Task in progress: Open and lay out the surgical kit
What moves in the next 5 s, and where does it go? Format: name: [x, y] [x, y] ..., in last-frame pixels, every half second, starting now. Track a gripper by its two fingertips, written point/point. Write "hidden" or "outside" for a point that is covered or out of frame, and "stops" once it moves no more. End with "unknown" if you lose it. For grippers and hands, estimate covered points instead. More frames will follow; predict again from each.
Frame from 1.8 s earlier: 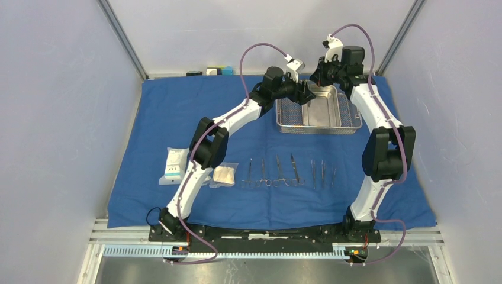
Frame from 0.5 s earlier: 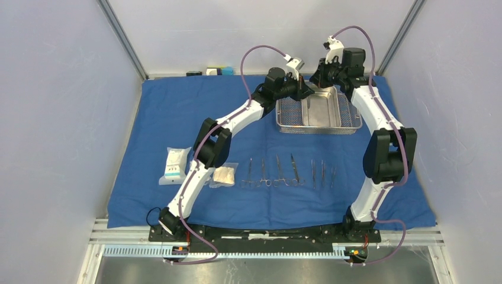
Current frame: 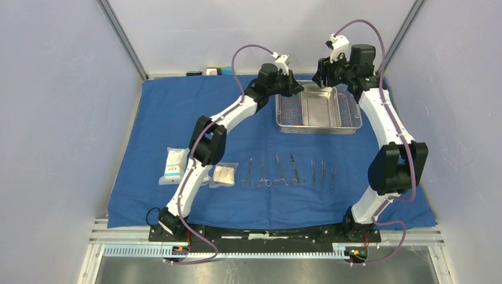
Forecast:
slim metal scalpel handle: [303, 98] [302, 93] [307, 105] [309, 106] [311, 107] [313, 107] [320, 111] [339, 133] [352, 157] [355, 164] [353, 167]
robot's left gripper: [303, 88]/[303, 88] [305, 84]/[305, 84] [313, 104]/[313, 104] [316, 105]/[316, 105] [317, 106]/[317, 106] [317, 105]/[317, 105] [310, 101]/[321, 100] [279, 91]/[291, 91] [272, 101]/[285, 102] [271, 95]/[283, 97] [271, 94]/[284, 96]
robot's right gripper: [313, 78]/[324, 73] [305, 113]/[314, 107] [304, 116]/[314, 109] [307, 117]/[315, 112] [308, 115]/[312, 113] [312, 114]/[314, 113] [316, 119]/[318, 118] [342, 150]/[344, 150] [350, 164]/[352, 163] [352, 170]/[354, 169] [350, 174]/[352, 173]

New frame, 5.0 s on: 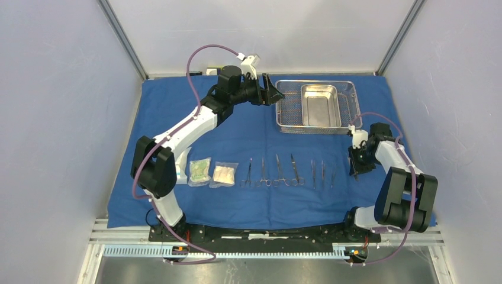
small steel tray: [321, 106] [321, 106] [321, 106] [321, 106] [321, 106] [321, 106] [321, 106] [321, 106] [320, 106] [313, 107] [300, 109]
robot's left gripper: [272, 94]/[284, 96] [271, 93]/[284, 95] [270, 93]/[283, 95] [270, 93]/[283, 94] [270, 93]/[283, 94] [255, 91]/[270, 92] [221, 91]/[239, 94] [212, 102]/[229, 106] [214, 107]/[231, 110] [217, 105]/[233, 108] [219, 103]/[235, 105]
robot's right gripper: [350, 173]/[352, 173] [351, 175]/[353, 174] [351, 175]/[353, 175] [350, 175]/[353, 175] [349, 172]/[355, 172] [349, 143]/[369, 141] [331, 102]/[351, 94] [318, 99]/[334, 90] [334, 102]/[347, 98] [328, 105]/[329, 104] [311, 106]/[311, 106]

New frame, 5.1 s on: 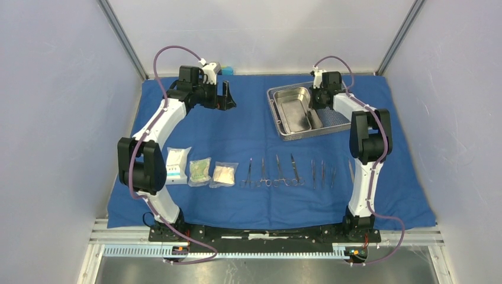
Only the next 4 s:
small steel tray: [296, 109] [290, 111] [287, 106] stops
robot's left gripper: [219, 102]/[235, 105] [221, 104]/[236, 106] [221, 103]/[237, 105] [221, 102]/[237, 104] [220, 101]/[236, 103] [187, 93]/[207, 93] [164, 105]/[188, 105] [164, 112]/[188, 112] [165, 114]/[189, 114]
robot's right gripper: [310, 106]/[310, 106] [305, 109]/[306, 109] [301, 104]/[302, 104] [301, 105]/[305, 106] [299, 101]/[316, 102] [321, 86]/[342, 81] [331, 92]/[355, 84] [326, 109]/[349, 100] [326, 109]/[349, 98]

